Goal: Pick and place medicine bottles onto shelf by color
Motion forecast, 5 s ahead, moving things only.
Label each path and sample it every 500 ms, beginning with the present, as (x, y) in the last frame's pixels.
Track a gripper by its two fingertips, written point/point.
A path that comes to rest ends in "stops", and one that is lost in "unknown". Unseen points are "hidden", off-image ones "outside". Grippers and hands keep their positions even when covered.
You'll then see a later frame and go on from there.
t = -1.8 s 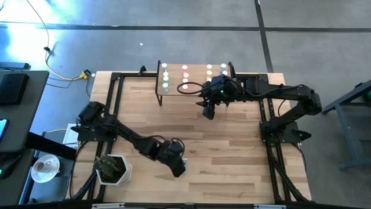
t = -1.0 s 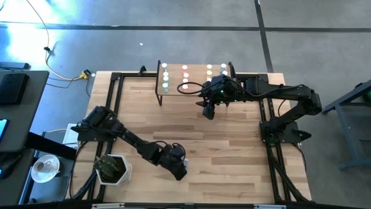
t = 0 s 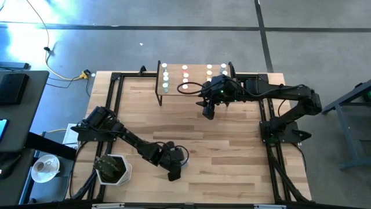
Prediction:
blue bottle with white cap: (183, 163) (190, 160) (198, 156) (209, 144) (214, 133) (213, 131) (213, 129) (214, 128) (214, 127) (215, 127) (218, 123)
robot's left gripper: (179, 160)/(180, 164) (182, 159)/(183, 162) (198, 156)/(198, 159) (213, 145)/(213, 149) (217, 133)/(217, 136) (217, 130)/(217, 134) (217, 130)/(216, 134) (217, 128)/(217, 132) (217, 127)/(217, 132) (217, 125)/(217, 133) (217, 122)/(217, 132)
robot's right gripper: (196, 103)/(198, 97) (201, 103)/(202, 96) (214, 113)/(215, 106) (220, 124)/(218, 117) (221, 130)/(219, 123) (221, 130)/(219, 122) (216, 132)/(214, 125) stops

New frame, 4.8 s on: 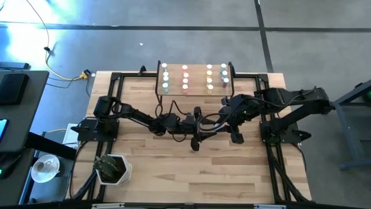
blue bottle with white cap: (216, 127) (223, 117) (229, 105) (234, 87) (237, 80) (233, 88) (230, 90) (228, 90) stops
robot's left gripper: (217, 122)/(217, 132) (217, 121)/(217, 130) (215, 113)/(215, 122) (200, 103)/(201, 113) (180, 102)/(181, 111) (175, 103)/(176, 112) stops
robot's right gripper: (216, 132)/(215, 127) (220, 126)/(220, 122) (224, 109)/(225, 104) (231, 88)/(233, 83) (234, 79)/(236, 75) (231, 89)/(233, 86) (227, 90)/(228, 87) stops

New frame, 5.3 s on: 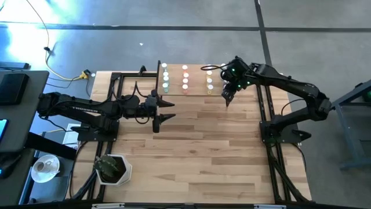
robot's left gripper: (175, 105)/(176, 114) (175, 105)/(176, 114) (175, 105)/(176, 114) (175, 105)/(176, 114) (168, 105)/(169, 114) (158, 110)/(158, 119) (153, 114)/(152, 123) (149, 114)/(148, 123) (145, 111)/(144, 119) stops
robot's right gripper: (224, 90)/(226, 87) (224, 91)/(226, 88) (224, 92)/(227, 88) (222, 88)/(225, 84) (223, 84)/(227, 79) (226, 98)/(228, 93) (225, 116)/(225, 110) (226, 123)/(226, 117) (233, 123)/(233, 117) (236, 121)/(236, 115) (233, 122)/(233, 116)

